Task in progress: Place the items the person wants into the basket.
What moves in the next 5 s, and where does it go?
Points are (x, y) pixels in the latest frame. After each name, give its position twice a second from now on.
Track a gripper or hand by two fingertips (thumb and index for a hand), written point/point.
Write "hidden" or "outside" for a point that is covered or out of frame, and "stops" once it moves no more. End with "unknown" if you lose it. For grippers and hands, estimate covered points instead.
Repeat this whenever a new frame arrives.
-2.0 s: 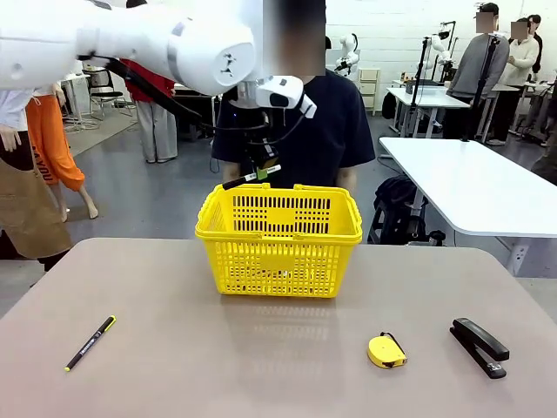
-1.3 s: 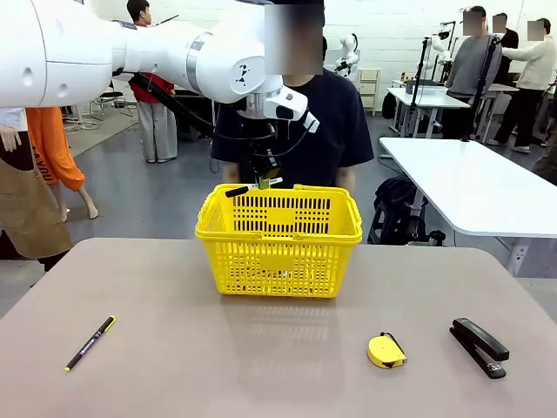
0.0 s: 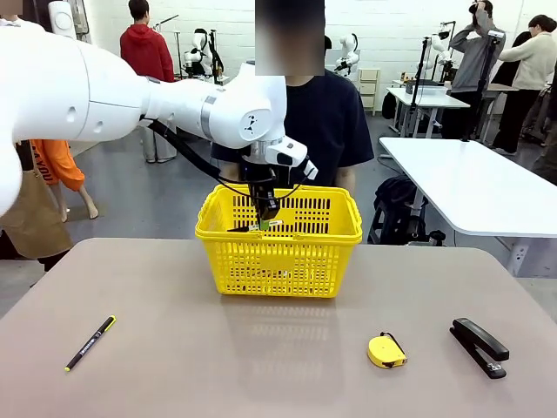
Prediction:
white marker with black cap: (255, 227) (257, 235) (256, 285) stops
robot's left gripper: (263, 229)/(262, 226) (265, 234)/(261, 228) (268, 233)/(261, 222) (271, 236)/(258, 219) (268, 219)/(255, 200) (189, 200)/(171, 177) (127, 250)/(110, 222) (126, 250)/(110, 222) (117, 252)/(106, 224) outside outside

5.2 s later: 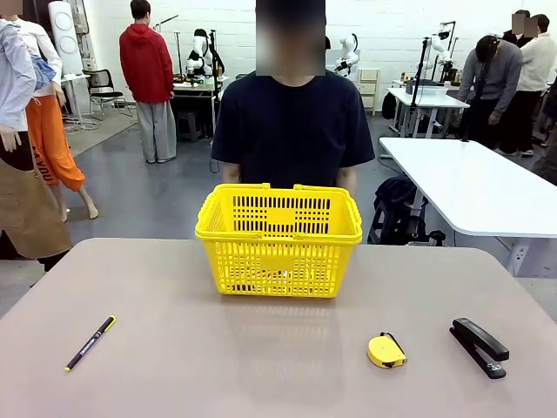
person's hand: outside outside (406, 185)/(420, 192) (375, 263)/(387, 288) (372, 261)/(388, 285) (366, 259)/(383, 284) (366, 257)/(383, 279) (371, 253)/(385, 277) stops
robot's right gripper: outside outside outside outside outside (491, 245)/(467, 256) (444, 286)/(418, 298) (444, 295)/(418, 308) (441, 294)/(416, 307) (418, 310)/(386, 325) (411, 327)/(372, 341)

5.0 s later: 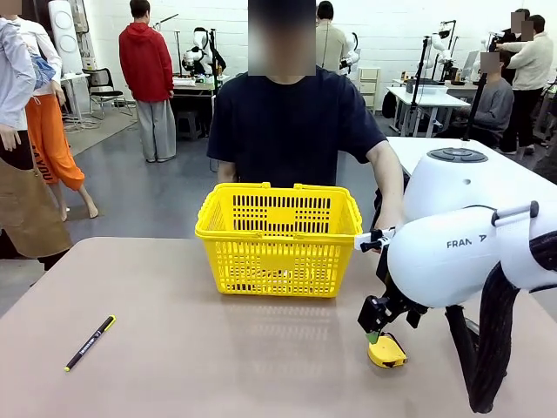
yellow tape measure: (386, 351) (386, 351) (386, 351) (386, 351) (389, 350) (423, 286) (457, 222) (468, 205) (426, 200) (298, 192) (277, 210)
robot's right gripper: (411, 327)/(372, 341) (405, 332)/(368, 347) (407, 348)/(370, 363) (403, 359)/(372, 374) (401, 356)/(377, 369) (421, 314)/(394, 327) (490, 216)/(455, 226) (492, 218)/(456, 229) (443, 201)/(412, 213) (306, 200)/(285, 207) (285, 213)/(270, 222)

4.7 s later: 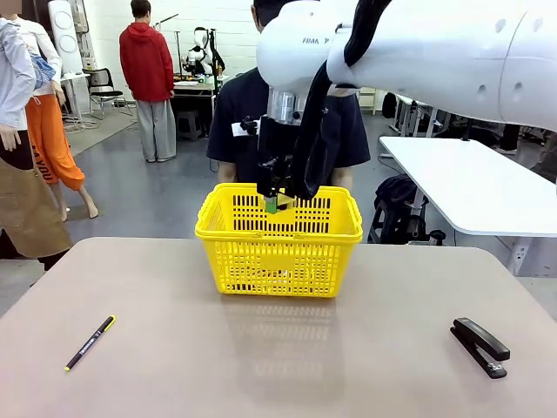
yellow tape measure: (278, 200) (277, 216) (286, 240) (288, 252) (289, 264) (290, 275) stops
robot's right gripper: (290, 207)/(272, 213) (286, 219)/(272, 229) (296, 234)/(282, 245) (297, 226)/(278, 240) (298, 208)/(276, 219) (430, 160)/(402, 159) (543, 251)/(521, 269) (526, 240)/(502, 259) (520, 211)/(513, 240) outside outside

